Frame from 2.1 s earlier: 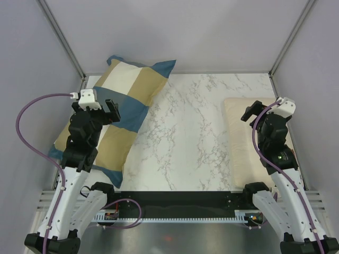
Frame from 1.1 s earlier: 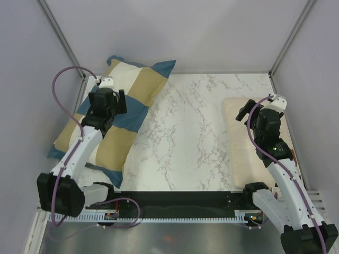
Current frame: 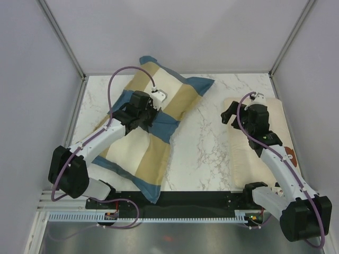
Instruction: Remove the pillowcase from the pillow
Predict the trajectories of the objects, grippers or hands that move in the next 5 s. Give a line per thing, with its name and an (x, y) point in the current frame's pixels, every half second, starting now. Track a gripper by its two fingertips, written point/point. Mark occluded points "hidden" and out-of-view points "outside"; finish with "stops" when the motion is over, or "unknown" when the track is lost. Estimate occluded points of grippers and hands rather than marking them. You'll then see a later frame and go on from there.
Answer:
pillow in checked pillowcase: (149, 126) (153, 130) (156, 127) (161, 123) (165, 122) (166, 123) (167, 126) (166, 127) (157, 130) (143, 118) (146, 120)
robot's left gripper: (155, 118)/(155, 118) (164, 128)/(164, 128) (157, 126)/(157, 126) (164, 117)/(164, 117) (136, 111)/(154, 119) (121, 143)/(140, 141) (132, 143)/(132, 143) (127, 127)/(127, 127) (119, 113)/(119, 113) (124, 110)/(124, 110) (129, 104)/(129, 104)
robot's right gripper: (222, 114)/(238, 119) (209, 106)/(224, 109) (198, 113)/(198, 113) (211, 118)/(211, 118) (214, 122)/(214, 122) (211, 122)/(226, 120) (210, 138)/(225, 136) (207, 141)/(207, 141) (195, 123)/(205, 119) (182, 125)/(194, 119) (174, 136)/(185, 119)

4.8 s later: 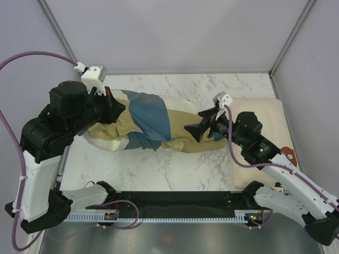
pillow in checked pillowcase: (148, 122) (143, 118) (132, 112) (136, 114) (152, 121) (167, 128) (167, 131) (158, 132) stops
robot's left gripper: (125, 106)/(125, 106) (129, 105)/(129, 105) (129, 106)/(129, 106) (102, 64)/(128, 69) (98, 70)/(123, 77) (118, 96)/(140, 104) (137, 117)/(153, 128) (141, 119)/(157, 130) (145, 122)/(160, 133) (150, 125)/(163, 139) (152, 128)/(160, 134)
robot's right gripper: (184, 126)/(197, 114) (159, 154)/(168, 133) (156, 136)/(157, 135) (135, 141)/(135, 141) (147, 122)/(147, 122) (173, 105)/(173, 105) (183, 118)/(183, 118) (176, 123)/(176, 123) (177, 122)/(185, 122) (181, 122)/(190, 122) (183, 120)/(193, 118)

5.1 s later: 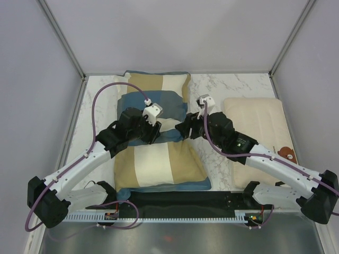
pillow in checked pillowcase: (156, 133) (156, 133) (158, 133) (159, 134) (154, 133) (148, 129) (145, 128) (146, 128) (151, 130) (163, 137) (163, 138)
robot's left gripper: (152, 127)/(160, 134) (152, 128)/(157, 132) (155, 126)/(155, 126) (154, 107)/(154, 107) (144, 103)/(144, 103) (132, 98)/(132, 98) (143, 108)/(143, 108) (143, 108)/(143, 108) (144, 109)/(144, 109) (150, 105)/(150, 105) (153, 105)/(153, 105)
robot's right gripper: (176, 126)/(185, 122) (160, 149)/(164, 147) (168, 143)/(168, 143) (183, 150)/(183, 150) (191, 168)/(191, 168) (190, 171)/(190, 171) (150, 129)/(165, 121) (153, 119)/(164, 113) (161, 119)/(161, 119) (176, 132)/(176, 132) (183, 146)/(183, 146)

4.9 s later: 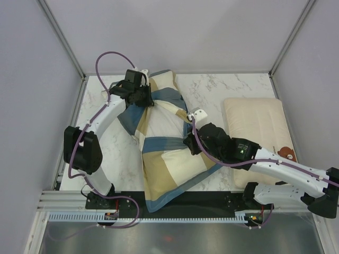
pillow in checked pillowcase: (163, 138) (161, 140) (150, 137) (142, 134) (142, 134) (142, 134) (143, 135) (143, 135) (144, 135) (144, 133) (146, 131)
robot's left gripper: (153, 104)/(153, 104) (155, 107)/(155, 107) (137, 114)/(137, 114) (142, 120)/(157, 124) (157, 123)/(171, 133) (157, 114)/(173, 124) (163, 118)/(174, 127) (158, 123)/(169, 132) (159, 125)/(170, 135) (166, 133)/(167, 133) (165, 125)/(165, 125)
robot's right gripper: (184, 142)/(184, 142) (185, 158)/(185, 158) (175, 150)/(175, 150) (172, 141)/(172, 141) (172, 142)/(172, 142) (172, 142)/(172, 142) (175, 143)/(175, 143) (176, 144)/(176, 144) (176, 144)/(176, 144) (176, 144)/(176, 144) (182, 143)/(182, 143)

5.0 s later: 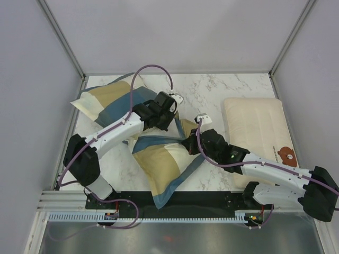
pillow in checked pillowcase: (146, 131) (139, 121) (137, 119) (137, 119) (133, 122) (130, 127) (128, 132) (128, 139) stops
robot's left gripper: (165, 125)/(165, 125) (155, 112)/(155, 112) (157, 111)/(157, 111) (157, 112)/(157, 112) (150, 110)/(150, 110) (149, 111)/(149, 111) (149, 112)/(149, 112) (143, 116)/(143, 116) (146, 116)/(146, 116) (146, 119)/(146, 119) (146, 119)/(146, 119)
robot's right gripper: (182, 143)/(182, 143) (194, 156)/(194, 156) (164, 162)/(176, 154) (160, 162)/(160, 162) (174, 159)/(174, 159) (186, 155)/(186, 155) (199, 147)/(199, 147) (203, 134)/(203, 134) (205, 130)/(205, 130) (166, 120)/(179, 115) (158, 134)/(160, 133)

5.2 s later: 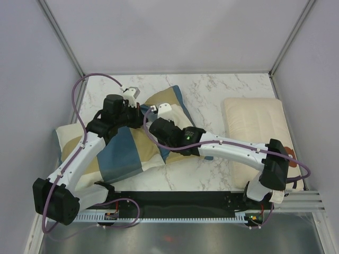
pillow in checked pillowcase: (129, 139) (130, 135) (165, 127) (161, 128) (156, 128) (154, 129) (155, 129) (155, 130) (155, 131) (157, 133) (162, 133)
cream pillow with bear print: (262, 144) (262, 144) (266, 145) (267, 145) stops
robot's left gripper: (146, 120)/(146, 120) (145, 117)/(145, 117) (142, 118)/(142, 118) (168, 119)/(178, 129) (181, 120)/(190, 134) (181, 121)/(188, 136) (187, 125)/(191, 135) (191, 129)/(191, 129) (183, 127)/(183, 127) stops
robot's right gripper: (161, 132)/(161, 132) (183, 127)/(183, 127) (217, 120)/(217, 120) (190, 130)/(190, 130) (188, 133)/(188, 133) (189, 135)/(189, 135) (193, 134)/(193, 134) (200, 136)/(200, 136) (205, 134)/(205, 134) (213, 130)/(213, 130) (224, 126)/(224, 126)

